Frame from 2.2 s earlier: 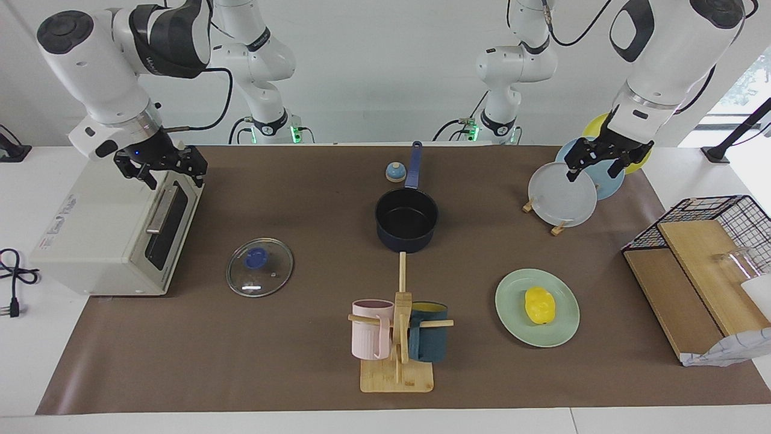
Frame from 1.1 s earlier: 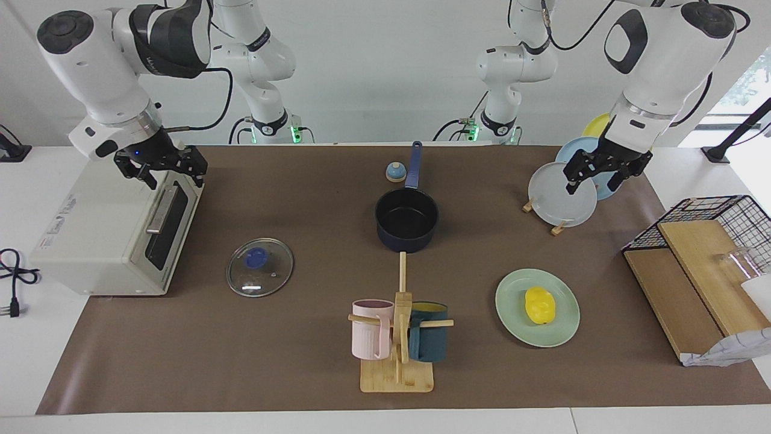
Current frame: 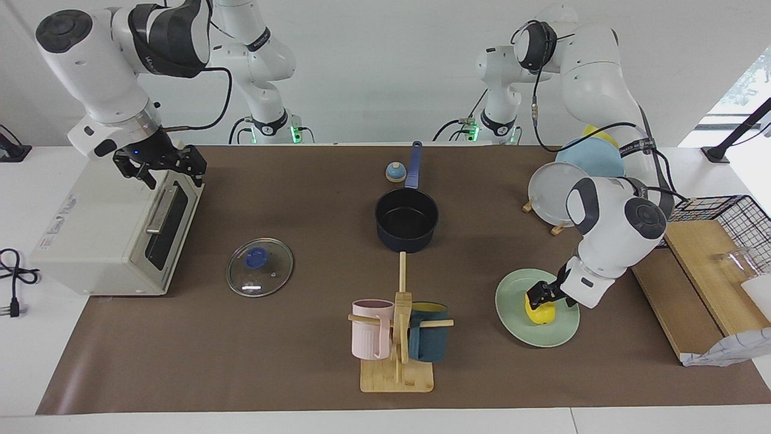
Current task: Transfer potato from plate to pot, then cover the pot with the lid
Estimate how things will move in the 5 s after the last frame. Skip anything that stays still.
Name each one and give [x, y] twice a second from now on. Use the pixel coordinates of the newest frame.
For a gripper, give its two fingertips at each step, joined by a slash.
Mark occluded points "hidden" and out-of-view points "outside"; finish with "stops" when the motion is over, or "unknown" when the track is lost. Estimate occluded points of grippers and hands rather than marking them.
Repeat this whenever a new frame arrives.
yellow potato: [540, 305] [540, 305] [541, 305] [545, 287] [503, 231] [432, 195] [419, 205] [412, 209] [407, 213] stops
glass lid with blue knob: [260, 266] [260, 266] [260, 266] [260, 266] [260, 266] [261, 266] [261, 265] [260, 262] [253, 247] [245, 229] [248, 226]
robot's left gripper: [534, 307]/[567, 304] [532, 314]/[566, 312] [535, 316]/[559, 314] [536, 311]/[556, 309] [506, 221]/[529, 218] [418, 200]/[438, 199] [408, 212]/[427, 211] [405, 218]/[424, 217] [396, 219]/[415, 218] [394, 223]/[413, 223] [391, 220]/[421, 218]
robot's right gripper: [155, 186]/[198, 184] [176, 202]/[218, 197] [207, 249]/[246, 242] [230, 270]/[265, 263] [239, 269]/[273, 262] [248, 269]/[281, 261] [242, 268]/[275, 261] [252, 266]/[270, 262] [249, 256]/[265, 253] [239, 233]/[257, 229] [239, 232]/[257, 227]

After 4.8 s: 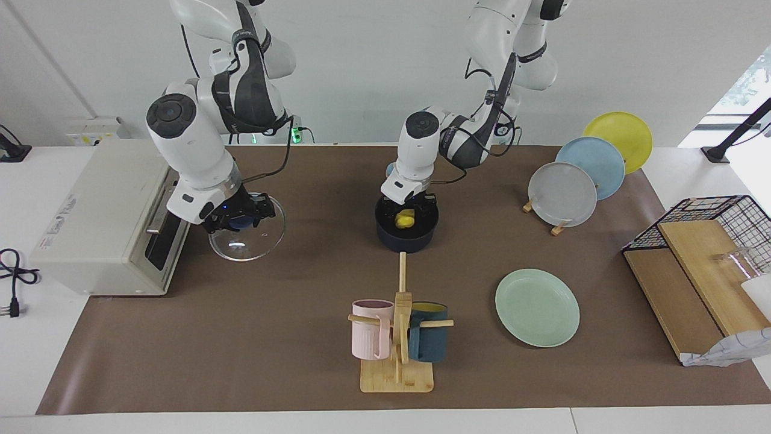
glass lid with blue knob: [247, 228] [252, 224] [265, 218] [279, 213] [337, 200] [386, 203] [422, 210] [416, 210] [410, 210] stops
robot's left gripper: [392, 223]/[415, 222] [412, 209]/[445, 204] [537, 175]/[576, 171] [571, 174]/[610, 173] [573, 167]/[613, 166] [574, 168]/[614, 167] [575, 169]/[614, 167] [574, 170]/[613, 169] [586, 171]/[625, 169] stops
robot's right gripper: [239, 232]/[257, 228] [243, 229]/[261, 225] [258, 222]/[276, 218] [266, 219]/[283, 215] [315, 204]/[333, 200] [405, 207]/[421, 205] [413, 214]/[429, 212] [399, 215]/[414, 214] [399, 213]/[413, 211] [402, 211]/[416, 209] [400, 217]/[414, 215]

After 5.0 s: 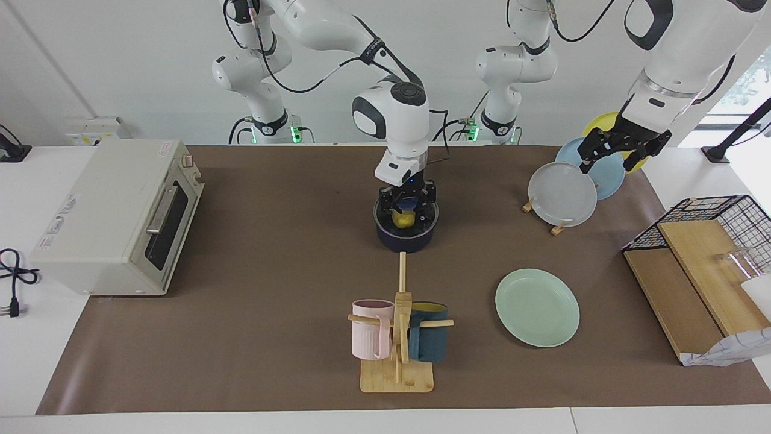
robot's right gripper: [400, 217]/[414, 215] [401, 218]/[416, 215] [401, 218]/[415, 215] [401, 218]/[415, 216] [388, 222]/[417, 218] [382, 220]/[416, 216] [346, 216]/[385, 214] [250, 187]/[294, 187] [208, 173]/[252, 172] [182, 167]/[226, 169] [180, 174]/[223, 176]

